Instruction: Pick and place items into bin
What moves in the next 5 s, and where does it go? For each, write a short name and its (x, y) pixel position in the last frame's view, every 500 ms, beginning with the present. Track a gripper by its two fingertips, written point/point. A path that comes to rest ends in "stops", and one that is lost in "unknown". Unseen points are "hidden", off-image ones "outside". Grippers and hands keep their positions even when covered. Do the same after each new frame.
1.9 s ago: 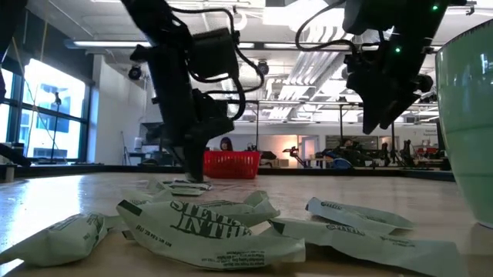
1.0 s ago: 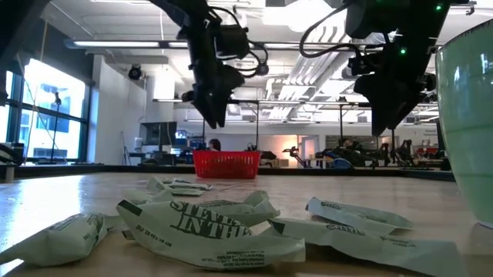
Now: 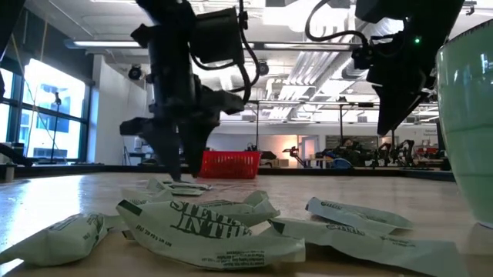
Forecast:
pale green sweetener packet: (185, 183) (197, 170) (209, 156) (222, 147) hidden hidden hidden hidden hidden hidden hidden
pale green sweetener packet: (191, 187) (191, 187) (191, 187) (191, 187) (191, 187) (191, 187) (194, 180) (211, 148) (228, 115) hidden hidden
robot's left gripper: (176, 179)/(195, 176) (160, 194)/(175, 196) (207, 160)/(208, 160) (232, 132)/(235, 132) (216, 125)/(221, 117) (202, 183)/(197, 188) (201, 170)/(194, 172) (189, 194)/(183, 196) (220, 126)/(220, 126) (225, 130)/(226, 129) (218, 98)/(217, 87)
robot's right gripper: (379, 156)/(389, 149) (378, 155)/(387, 148) (382, 156)/(391, 148) (399, 154)/(409, 147) (421, 176)/(431, 167) (432, 182)/(436, 174) (437, 181)/(441, 172) (434, 180)/(440, 172) stops

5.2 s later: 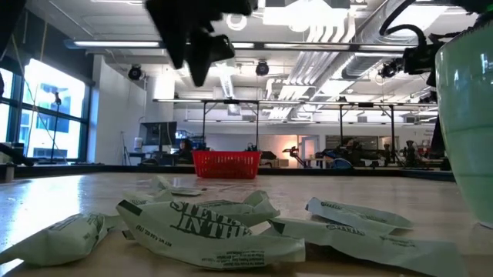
pale green sweetener packet: (176, 188) (176, 188) (207, 151) (238, 114) (224, 146) hidden hidden hidden hidden hidden hidden
pale green sweetener packet: (358, 216) (358, 216) (358, 216) (358, 216) (358, 216) (358, 216) (358, 216) (348, 209) (322, 191) (252, 110) (222, 129)
robot's left gripper: (199, 86)/(180, 68) (185, 167)/(162, 167) (203, 188)/(195, 193) (243, 122)/(243, 122) (217, 130)/(218, 130) (229, 89)/(215, 79) (324, 122)/(305, 119) (345, 182)/(328, 193) (332, 210)/(324, 215) (252, 100)/(252, 100) (221, 125)/(221, 125)
robot's right gripper: (431, 176)/(440, 169) (451, 179)/(453, 171) (447, 178)/(452, 170) (443, 178)/(451, 171) (436, 177)/(447, 170) (438, 178)/(448, 170) (462, 181)/(470, 173) (479, 181)/(485, 171) (479, 181)/(484, 170) (470, 178)/(476, 168) (469, 179)/(476, 169)

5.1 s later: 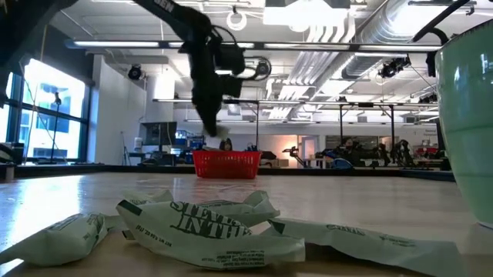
flat pale green sweetener packet: (370, 245) (370, 245) (370, 245) (362, 243) (322, 229) (273, 164) (229, 109) (219, 148) hidden hidden hidden
curved pale green Stevia packet: (208, 236) (208, 236) (208, 236) (210, 239) (217, 253) (230, 257) stops
pale green sweetener packet: (208, 213) (208, 213) (208, 213) (204, 214) (185, 217) (176, 220) (176, 220) (176, 220) (176, 219) (175, 216) (174, 213)
robot's left gripper: (215, 136)/(215, 135) (215, 136)/(215, 139) (238, 79)/(204, 58) (342, 182)/(335, 189) (313, 215)/(301, 233) (266, 137)/(264, 138) (232, 104)/(232, 104) (224, 132)/(225, 133) (212, 100)/(206, 88) (171, 117)/(150, 77) (203, 203)/(205, 201)
robot's right gripper: (472, 180)/(479, 170) (474, 182)/(482, 172) (472, 181)/(478, 172) (484, 184)/(488, 174) (491, 184)/outside (489, 182)/(491, 170) (478, 178)/(482, 168) (488, 182)/outside (483, 180)/(488, 170) (476, 178)/(478, 167) (484, 181)/(485, 170)

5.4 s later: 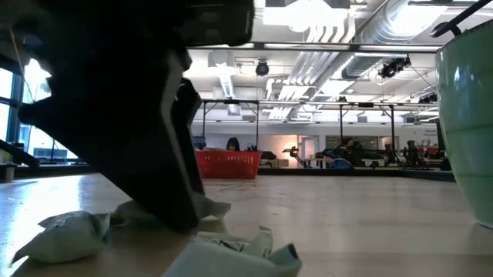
curved pale green Stevia packet: (233, 258) (233, 258) (233, 258) (233, 258) (233, 258) (233, 258) (241, 235) (252, 207) (231, 189) (208, 176) (208, 176)
pale green sweetener packet: (174, 210) (205, 158) (226, 107) (224, 122) hidden hidden hidden hidden hidden hidden hidden
crumpled pale green sweetener packet: (151, 208) (174, 193) (173, 189) stops
robot's left gripper: (185, 230)/(172, 251) (219, 173)/(218, 175) (232, 111)/(232, 111) (235, 124)/(237, 124) (226, 83)/(205, 69) (239, 128)/(149, 128) (297, 168)/(76, 208) (254, 246)/(248, 249) (230, 125)/(230, 125) (225, 135)/(227, 136) (194, 159)/(207, 161)
robot's right gripper: (484, 181)/(485, 169) (485, 183)/(486, 170) (486, 183)/(488, 170) (491, 185)/outside (491, 185)/outside (491, 186)/outside outside outside outside (485, 187)/(491, 179) (483, 186)/(491, 178)

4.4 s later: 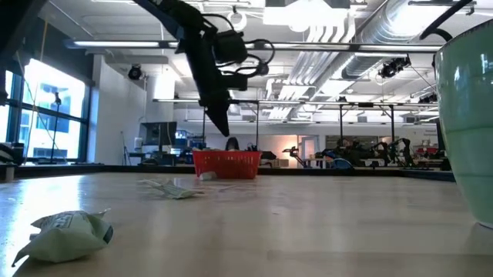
curved pale green Stevia packet: (208, 176) (208, 176) (208, 176) (209, 151) hidden hidden hidden hidden hidden hidden hidden
crumpled pale green sweetener packet: (173, 189) (173, 189) (173, 189) (173, 189) (173, 189) (176, 188) (179, 186) (183, 184) (211, 162) (232, 147) hidden
puffy pale green sweetener packet: (66, 236) (66, 236) (66, 236) (66, 236) (66, 236) (66, 236) (66, 236) (66, 236) (66, 236) (66, 236) (81, 225)
robot's left gripper: (227, 135)/(227, 137) (197, 156)/(204, 158) (200, 171)/(218, 171) (204, 175)/(205, 175) (240, 122)/(242, 123) (221, 90)/(215, 76) (191, 175)/(160, 180) (182, 195)/(181, 195) (238, 122)/(238, 122) (224, 129)/(226, 130) (157, 103)/(122, 91)
robot's right gripper: (485, 187)/(491, 179) (486, 187)/outside (479, 185)/(487, 177) (479, 185)/(486, 176) (480, 184)/(487, 175) (481, 185)/(488, 176) (475, 183)/(480, 174) (479, 184)/(484, 173) (468, 181)/(475, 170) (468, 184)/(477, 174) (451, 178)/(456, 167)

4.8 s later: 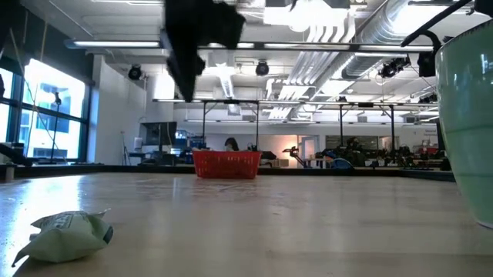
puffy pale green sweetener packet: (66, 236) (104, 209) (142, 181) (173, 159) hidden hidden hidden hidden hidden hidden hidden
robot's left gripper: (191, 102)/(193, 88) (158, 126)/(51, 110) (126, 226)/(32, 243) (198, 125)/(197, 125) (232, 123)/(234, 122) (235, 61)/(239, 51) outside outside (127, 45)/(120, 27) (118, 62)/(110, 46) (114, 76)/(106, 62)
robot's right gripper: (453, 179)/(461, 169) (457, 180)/(460, 169) (476, 183)/(474, 170) (485, 181)/(486, 167) (475, 182)/(481, 171) (472, 183)/(480, 176) (380, 40)/(369, 70) (427, 13)/(408, 43) (409, 53)/(393, 83) (381, 72)/(379, 95) (381, 72)/(380, 95)

